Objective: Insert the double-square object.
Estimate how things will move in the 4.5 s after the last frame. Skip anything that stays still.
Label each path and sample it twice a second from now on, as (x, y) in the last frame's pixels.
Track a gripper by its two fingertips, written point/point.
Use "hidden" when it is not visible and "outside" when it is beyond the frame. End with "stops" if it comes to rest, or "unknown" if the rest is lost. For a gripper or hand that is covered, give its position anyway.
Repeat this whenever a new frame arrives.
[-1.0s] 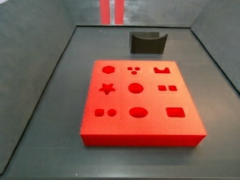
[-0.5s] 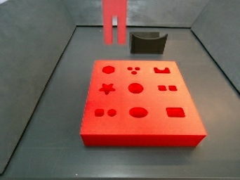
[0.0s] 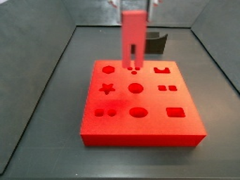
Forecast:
red double-square peg: (134, 37) (154, 48) (162, 49) (171, 51) (173, 57) (175, 62) (178, 66) (177, 69) (174, 72) (171, 74)
gripper: (143, 19)/(121, 20) (166, 30)/(144, 32) (173, 33)/(152, 34) (184, 36)/(162, 36) (185, 43)/(165, 43) (194, 46)/(174, 47) (194, 54)/(175, 54) (192, 56)/(173, 57) (188, 57)/(169, 57) (182, 63)/(164, 63)

